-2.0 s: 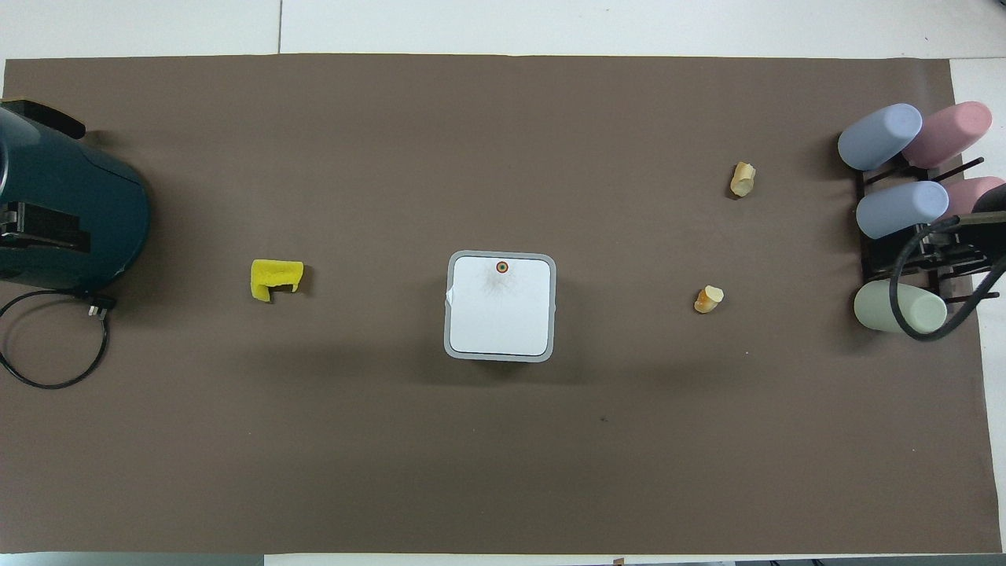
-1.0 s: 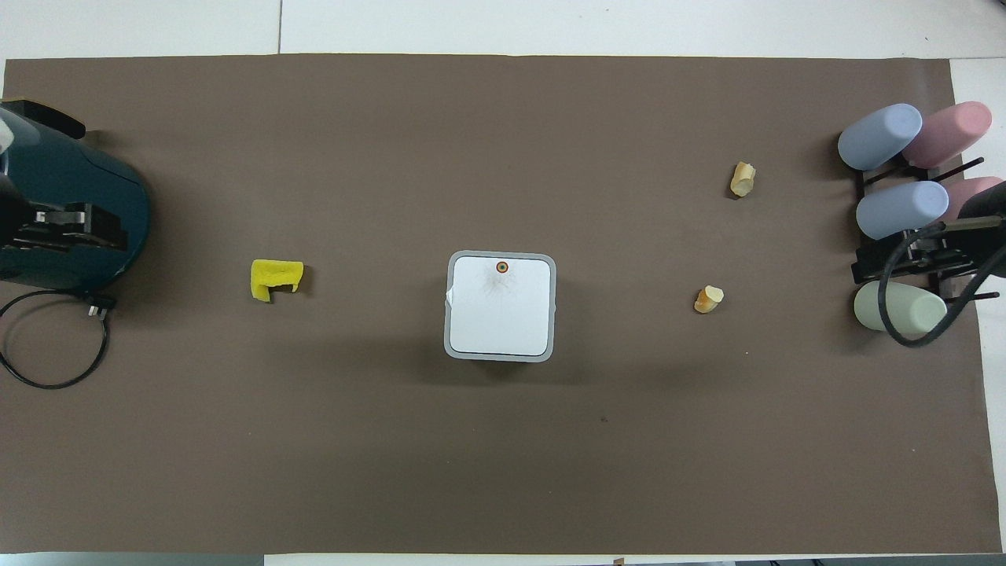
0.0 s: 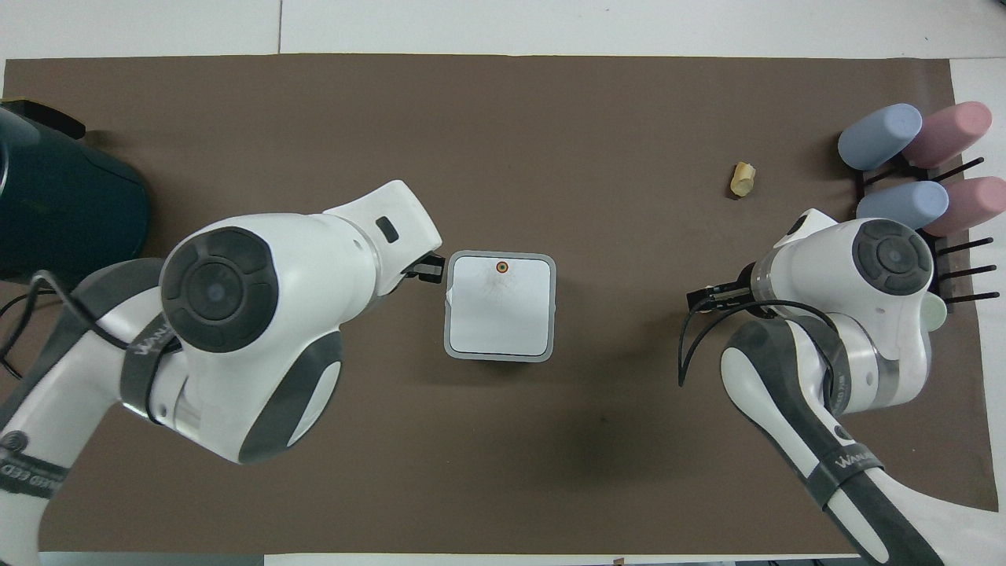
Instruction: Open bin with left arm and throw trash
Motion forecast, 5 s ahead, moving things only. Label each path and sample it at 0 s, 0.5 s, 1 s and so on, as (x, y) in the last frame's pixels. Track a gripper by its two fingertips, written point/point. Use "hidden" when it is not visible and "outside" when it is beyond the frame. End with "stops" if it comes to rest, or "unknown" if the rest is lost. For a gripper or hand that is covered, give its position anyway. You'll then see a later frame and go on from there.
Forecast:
white bin lid: (500, 307) (500, 307) (500, 307) (499, 316) (498, 343) stops
orange-beige food scrap: hidden hidden hidden (686, 289) (633, 288) hidden hidden hidden hidden hidden hidden
robot's left gripper: (405, 248)/(404, 248) (499, 258)/(498, 258) (499, 273)/(498, 273) (412, 321)/(411, 321) (272, 302)/(261, 303) (167, 257)/(94, 264) (106, 230)/(21, 240) (96, 227)/(10, 237) (206, 244)/(134, 246) (275, 260)/(217, 260) (290, 272)/(262, 273)
robot's right gripper: (755, 293)/(699, 302) (734, 294)/(684, 302) (711, 298)/(698, 300) (712, 283)/(709, 283) (605, 291)/(602, 291) (515, 317)/(511, 316) (532, 321)/(483, 306) (609, 267)/(555, 263) (702, 223)/(659, 231) (785, 177)/(742, 207) (766, 165)/(724, 199)

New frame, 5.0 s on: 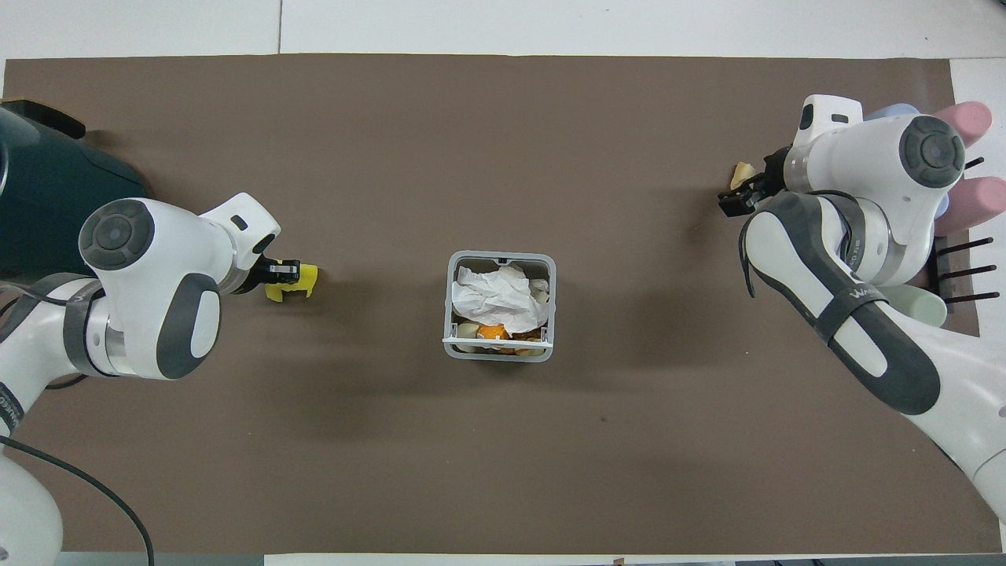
yellow scrap: (291, 280) (303, 281) (356, 277) (442, 278) (483, 289) (492, 287) (492, 286) (491, 287) (493, 295) (496, 288) (497, 285)
beige food scrap: (742, 179) (742, 179) (741, 178) (739, 176) hidden hidden hidden hidden hidden (519, 332) (519, 332)
robot's left gripper: (290, 272)/(264, 272) (297, 271)/(296, 271) (310, 262)/(309, 263) (443, 267)/(442, 267) (475, 288)/(474, 288) (486, 295)/(453, 302) (390, 296)/(320, 313) (243, 265)/(171, 280) (105, 253)/(23, 260) (59, 244)/outside (58, 247)/outside
robot's right gripper: (766, 163)/(723, 197) (760, 159)/(719, 194) (752, 168)/(724, 192) (738, 175)/(735, 178) (697, 197)/(693, 198) (664, 217)/(660, 217) (573, 247)/(569, 245) (508, 279)/(505, 277) (510, 310)/(484, 289) (550, 293)/(493, 257) (741, 240)/(663, 234)

